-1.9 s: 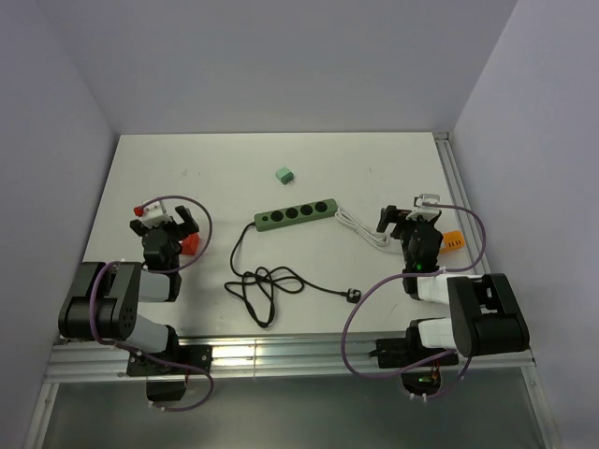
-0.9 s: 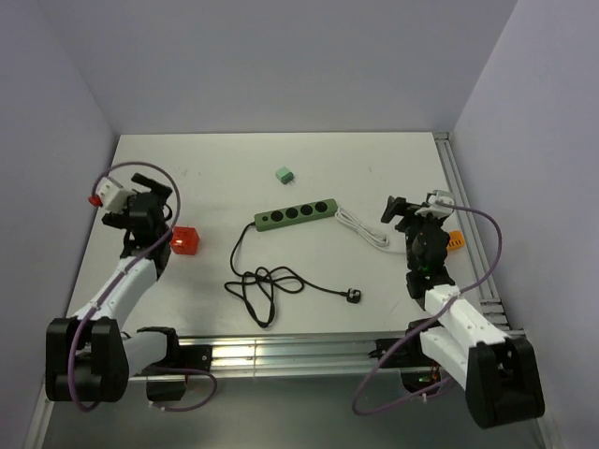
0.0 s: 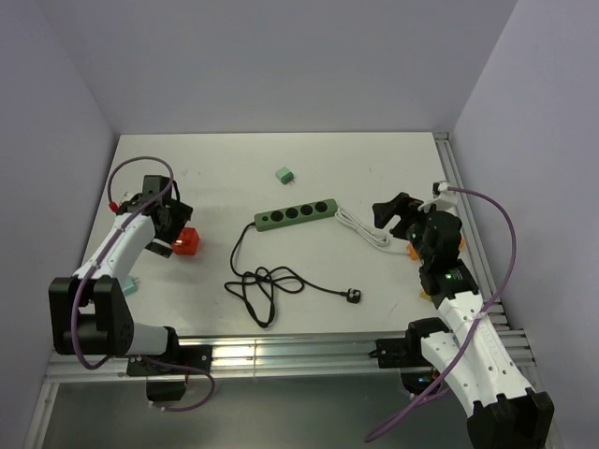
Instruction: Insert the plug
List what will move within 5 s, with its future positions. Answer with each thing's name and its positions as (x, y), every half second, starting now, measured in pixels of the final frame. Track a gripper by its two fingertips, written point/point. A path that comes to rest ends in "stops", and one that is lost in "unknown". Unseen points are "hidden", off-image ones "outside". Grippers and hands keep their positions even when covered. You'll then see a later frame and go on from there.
red cube plug adapter: (184, 240) (187, 240) (196, 222) (265, 221) (283, 239) (302, 230) (291, 236) (307, 237) (327, 232) (322, 233) (318, 233)
robot's left gripper: (171, 250)/(186, 221) (180, 250)/(191, 227) (187, 233)/(199, 215) (252, 219)/(263, 220) (276, 234)/(288, 255) (295, 223)/(306, 244) (282, 233)/(297, 250) (297, 240)/(313, 260) (320, 224)/(332, 244) (318, 228)/(328, 246) (312, 228)/(323, 245)
robot's right gripper: (376, 204)/(400, 211) (376, 207)/(400, 214) (359, 218)/(383, 224) (314, 237)/(330, 238) (317, 237)/(332, 239) (332, 239)/(353, 242) (334, 231)/(357, 241) (324, 226)/(345, 240) (320, 224)/(341, 236) (320, 228)/(338, 238) (315, 227)/(331, 236)

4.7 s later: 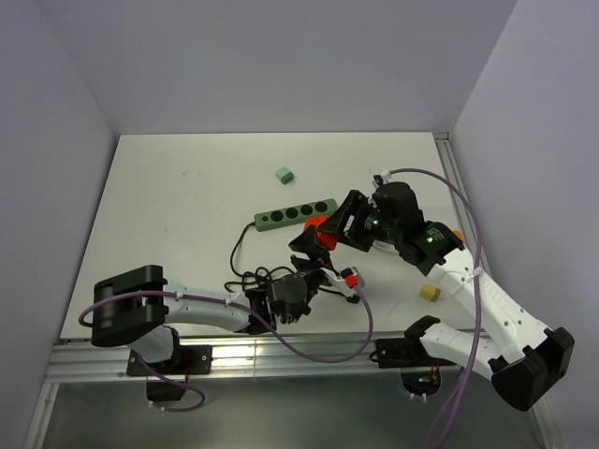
red cube plug adapter: (320, 233) (316, 234) (314, 236) (314, 238) (312, 237) stops
robot's left gripper: (315, 228)/(326, 245) (309, 228)/(322, 245) (245, 196)/(281, 221) (256, 234)/(278, 265) (275, 230)/(295, 265) (297, 222)/(313, 261) (307, 225)/(317, 249) (296, 226)/(309, 248) (298, 228)/(310, 251) (299, 231)/(310, 252) (278, 217)/(302, 244)
robot's right gripper: (319, 227)/(335, 237) (314, 225)/(329, 234) (314, 228)/(328, 235) (322, 225)/(333, 231) (319, 228)/(325, 233) (316, 231)/(321, 236) (318, 228)/(327, 232) (297, 221)/(325, 218) (288, 246)/(319, 236) (295, 243)/(314, 236) (302, 237)/(327, 232)

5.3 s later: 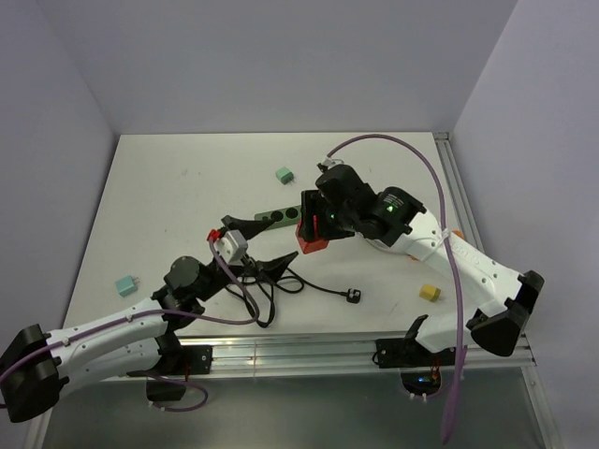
red cube plug adapter: (312, 237) (299, 239) (302, 236) (303, 235) (303, 239) (299, 239) (299, 238) (354, 215) (424, 214) (432, 234) (437, 244)
robot's left gripper: (274, 221)/(297, 251) (286, 225)/(304, 259) (297, 226)/(309, 249) (300, 227)/(311, 250) (299, 230)/(310, 253) (298, 228)/(309, 250) (288, 229)/(303, 252) (233, 214)/(263, 223) (240, 235)/(262, 239) (257, 252)/(275, 257) (249, 248)/(265, 255)
robot's right gripper: (301, 233)/(326, 230) (286, 241)/(307, 239) (291, 239)/(312, 235) (292, 239)/(317, 233) (292, 239)/(318, 232) (290, 243)/(316, 237) (288, 244)/(310, 237) (345, 214)/(368, 209) (418, 214)/(442, 207) (426, 238)/(447, 232) (430, 245)/(451, 241)

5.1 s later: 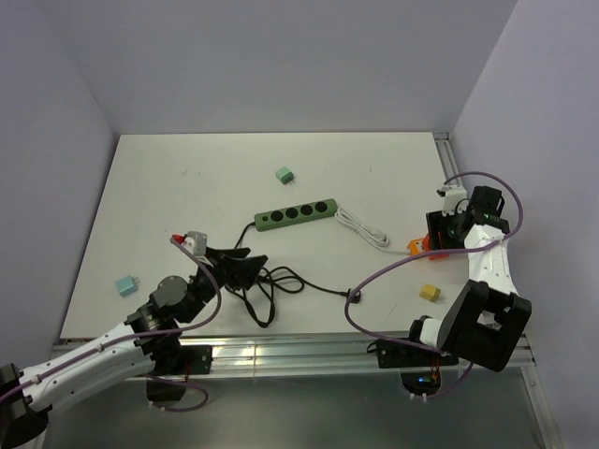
red cube plug adapter: (437, 245) (440, 238) (442, 234) (441, 231) (439, 226) (435, 224) (435, 224) (434, 225) (430, 226) (427, 228) (424, 229)
orange power strip: (435, 244) (435, 244) (436, 244) (436, 241) (433, 236) stops
robot's right gripper: (430, 245)/(451, 241) (436, 236)/(457, 231) (436, 239)/(456, 233) (435, 235)/(455, 229) (433, 228)/(453, 223) (429, 226)/(448, 223) (426, 229)/(446, 226) (429, 223)/(450, 221) (411, 231)/(430, 225) (414, 242)/(433, 234) (418, 237)/(437, 229)

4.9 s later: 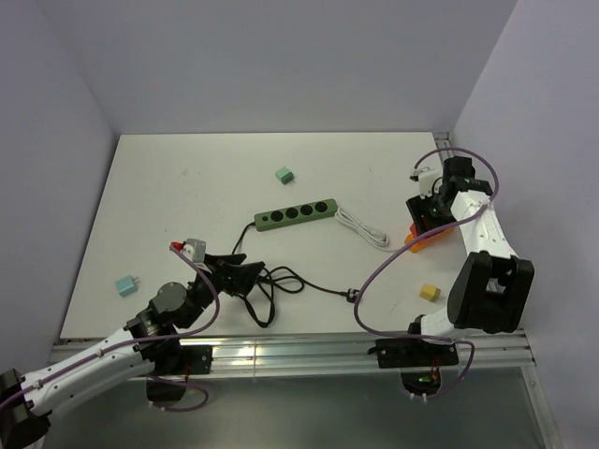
red cube plug adapter: (424, 228) (427, 230) (427, 228) (424, 226) (424, 227) (423, 227) (422, 227) (421, 226) (420, 222) (419, 220) (408, 210)
robot's left gripper: (245, 255)/(263, 262) (245, 255)/(263, 262) (245, 255)/(263, 262) (245, 256)/(263, 263) (245, 257)/(263, 264) (245, 258)/(263, 264) (248, 263)/(264, 269) (248, 263)/(264, 270) (249, 264)/(265, 271) (251, 266)/(268, 272) (254, 265)/(272, 269)
robot's right gripper: (419, 236)/(438, 228) (418, 239)/(436, 231) (418, 237)/(436, 229) (416, 233)/(435, 227) (415, 232)/(434, 227) (413, 231)/(433, 225) (413, 230)/(432, 224) (413, 233)/(430, 223) (412, 226)/(430, 218) (410, 225)/(430, 219) (403, 211)/(425, 207)

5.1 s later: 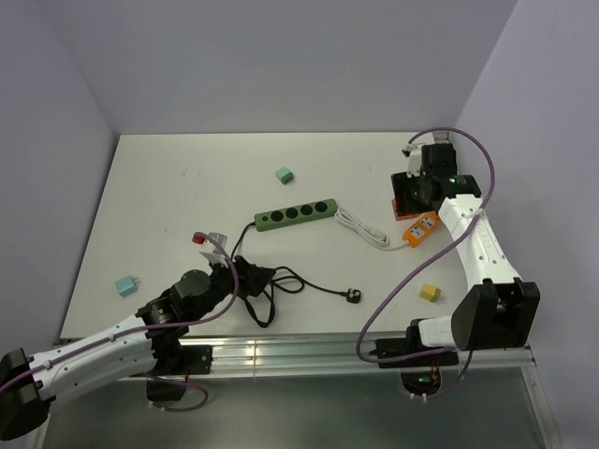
red cube plug adapter: (405, 208) (369, 200) (332, 193) (328, 197) (327, 198) (324, 199) (323, 199) (322, 199) (323, 200) (324, 203) (324, 205)
robot's left gripper: (255, 265)/(273, 269) (254, 243)/(278, 241) (246, 223)/(272, 215) (244, 221)/(269, 213) (246, 223)/(270, 213) (243, 229)/(267, 219) (240, 232)/(264, 222) (239, 234)/(262, 224) (239, 235)/(262, 225) (236, 239)/(259, 228) (234, 244)/(257, 233)
robot's right gripper: (397, 210)/(419, 206) (335, 189)/(356, 185) (316, 186)/(335, 184) (319, 198)/(339, 196) (317, 200)/(336, 198) (317, 201)/(335, 197) (316, 201)/(335, 196) (313, 201)/(332, 195) (314, 201)/(333, 195) (314, 205)/(333, 202) (314, 205)/(333, 203)

